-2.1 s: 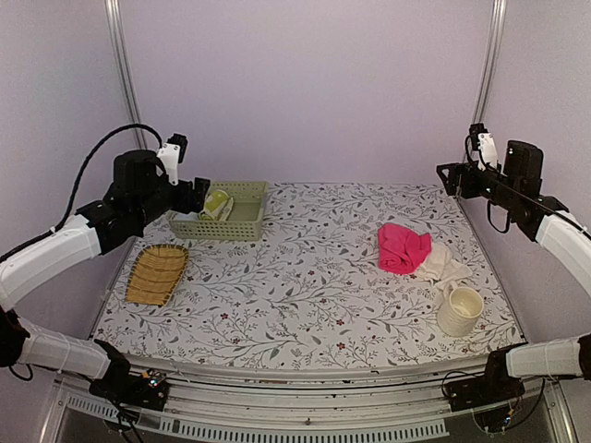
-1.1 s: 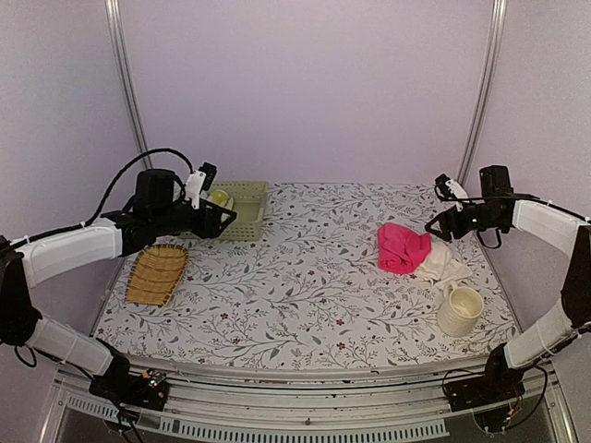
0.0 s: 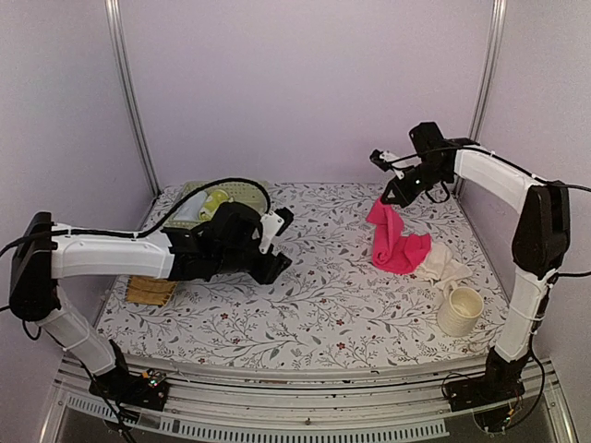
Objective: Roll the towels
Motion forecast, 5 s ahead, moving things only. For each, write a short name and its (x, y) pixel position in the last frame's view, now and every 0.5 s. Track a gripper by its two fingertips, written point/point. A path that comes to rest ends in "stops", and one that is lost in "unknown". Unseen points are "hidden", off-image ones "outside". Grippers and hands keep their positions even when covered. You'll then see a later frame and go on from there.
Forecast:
pink towel: (396, 244) (355, 270) (353, 302) (355, 305) (355, 305) (355, 305) (353, 303) (344, 280) (324, 244) (315, 290) (321, 286)
cream towel: (441, 265) (441, 265) (441, 265) (445, 258) (454, 244) stops
robot's left gripper: (272, 248)/(290, 263) (233, 218)/(256, 228) (245, 235)/(264, 246) (273, 270)/(287, 284) (279, 266)/(294, 278) (287, 292)/(306, 303) (299, 310)/(307, 314) (285, 254)/(286, 254) (275, 330)/(280, 338) (239, 287)/(251, 292) (251, 293)/(261, 296)
robot's right gripper: (381, 201)/(382, 201) (320, 144)/(321, 139) (399, 214)/(407, 208) (424, 273)/(426, 271) (431, 230)/(437, 226) (392, 229)/(401, 223) (373, 244)/(381, 238) (369, 216)/(369, 216) (390, 210)/(390, 209) (386, 233)/(386, 233) (385, 233)/(385, 233)

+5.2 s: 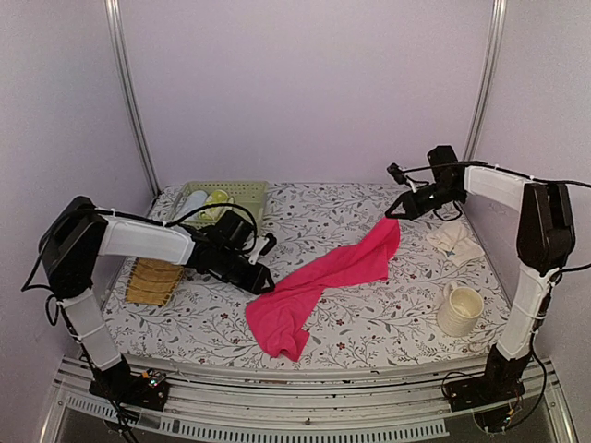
pink towel: (323, 284) (348, 266) (356, 267) (356, 263) (355, 261) (348, 208) (342, 216) (341, 241) (344, 256) (346, 268) (346, 268)
robot's left gripper: (264, 284)/(273, 288) (291, 257)/(300, 263) (320, 259)/(327, 266) (316, 259)/(323, 266) (312, 266)/(316, 271) (286, 209)/(286, 209) (259, 176)/(260, 176) (256, 198)/(256, 198) (255, 223)/(269, 230) (241, 277)/(255, 279) (254, 284)/(266, 287)
robot's right gripper: (387, 214)/(388, 214) (391, 179)/(391, 179) (391, 184)/(391, 184) (395, 171)/(396, 171) (397, 170)/(398, 170) (406, 147)/(406, 147) (430, 138)/(430, 138) (437, 162)/(438, 162) (404, 197)/(405, 197) stops

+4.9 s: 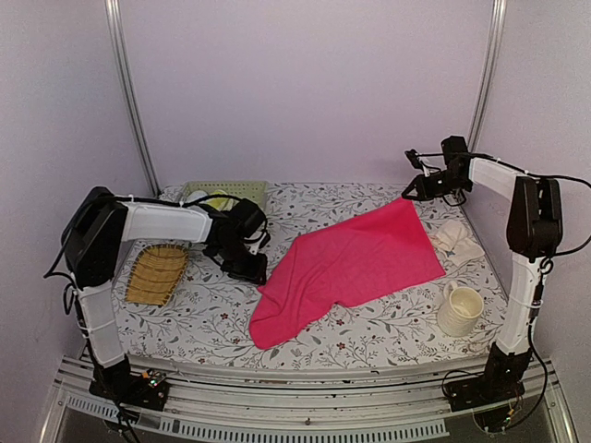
pink towel: (346, 268) (346, 268) (344, 268) (318, 222) (310, 225) (321, 267) (325, 294) (309, 291) stops
robot's left gripper: (252, 280)/(265, 283) (254, 286)/(263, 288) (247, 274)/(247, 274) (207, 186)/(208, 186) (177, 196)/(177, 196) (169, 212)/(169, 212) (195, 252)/(202, 253) (188, 242)/(205, 243) (195, 257)/(204, 258) (207, 304)/(207, 304) (215, 330)/(215, 330)
robot's right gripper: (403, 195)/(404, 195) (403, 197)/(403, 197) (403, 195)/(403, 195) (410, 149)/(411, 149) (430, 150)/(431, 149) (452, 158)/(453, 157) (399, 208)/(404, 208) (407, 204)/(413, 202) (392, 231)/(396, 229) (382, 239)/(385, 237) (387, 244)/(391, 242)

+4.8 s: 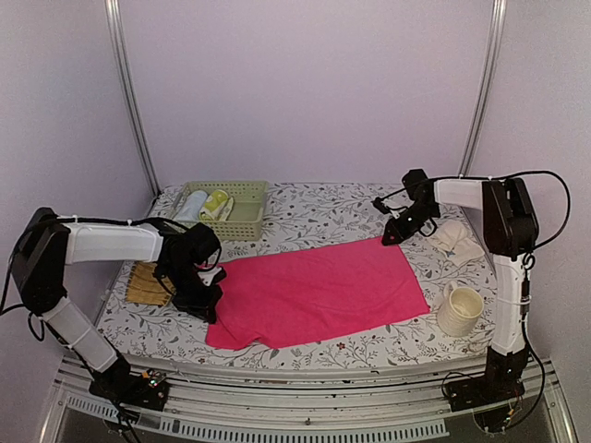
robot's left gripper: (214, 322)/(214, 322) (217, 335)/(217, 335) (195, 347)/(195, 347) (196, 298)/(203, 299) (201, 273)/(207, 274) (196, 266)/(208, 266) (197, 265)/(208, 265) (197, 265)/(209, 265) (196, 263)/(208, 264) (196, 253)/(208, 252) (197, 256)/(209, 256)
robot's right gripper: (384, 243)/(387, 241) (394, 240)/(398, 238) (399, 236)/(403, 235) (400, 223)/(405, 221) (410, 252)/(414, 249) (391, 241)/(396, 238) (392, 238)/(397, 236) (390, 236)/(394, 234) (393, 233)/(394, 233) (400, 226)/(400, 226) (391, 231)/(399, 228)

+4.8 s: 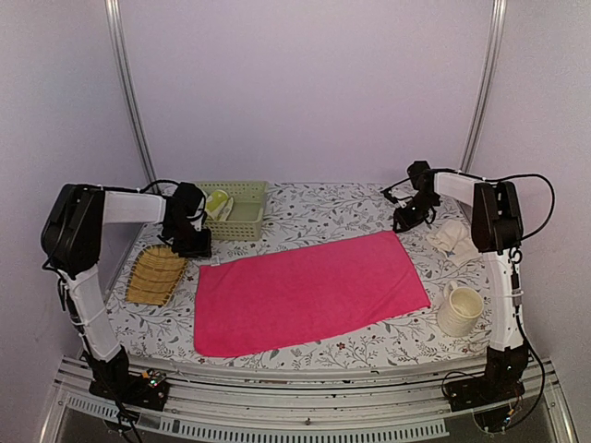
pink towel: (306, 293) (306, 293) (306, 292) (311, 289) (315, 286) stops
robot's left gripper: (197, 256)/(209, 255) (198, 257)/(210, 257) (198, 257)/(209, 257) (197, 256)/(209, 256) (197, 254)/(209, 254) (203, 249)/(215, 248) (210, 256)/(220, 256) (212, 256)/(222, 257) (214, 255)/(224, 257) (215, 259)/(224, 261) (218, 258)/(219, 258)

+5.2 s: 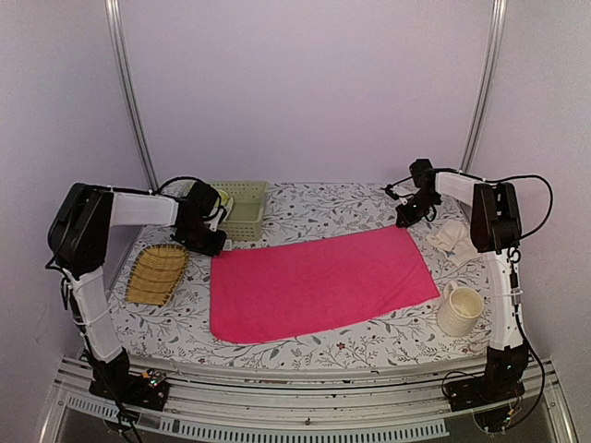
pink towel: (318, 282) (314, 266) (313, 269) (313, 272) (313, 279) (314, 285) (315, 287) stops
robot's left gripper: (216, 252)/(216, 252) (209, 236)/(209, 236) (206, 237)/(206, 237) (204, 249)/(204, 249) (213, 271)/(213, 271) (211, 279)/(211, 279) (208, 288)/(208, 288) (210, 301)/(210, 301) (203, 315)/(212, 315) (204, 289)/(209, 289) (200, 286)/(210, 285)
robot's right gripper: (398, 224)/(398, 224) (397, 199)/(397, 199) (402, 206)/(403, 206) (414, 217)/(415, 217) (421, 236)/(421, 236) (423, 249)/(424, 249) (429, 262)/(429, 261) (427, 267)/(427, 267) (426, 275)/(428, 271) (420, 237)/(422, 232) (402, 254)/(406, 251)

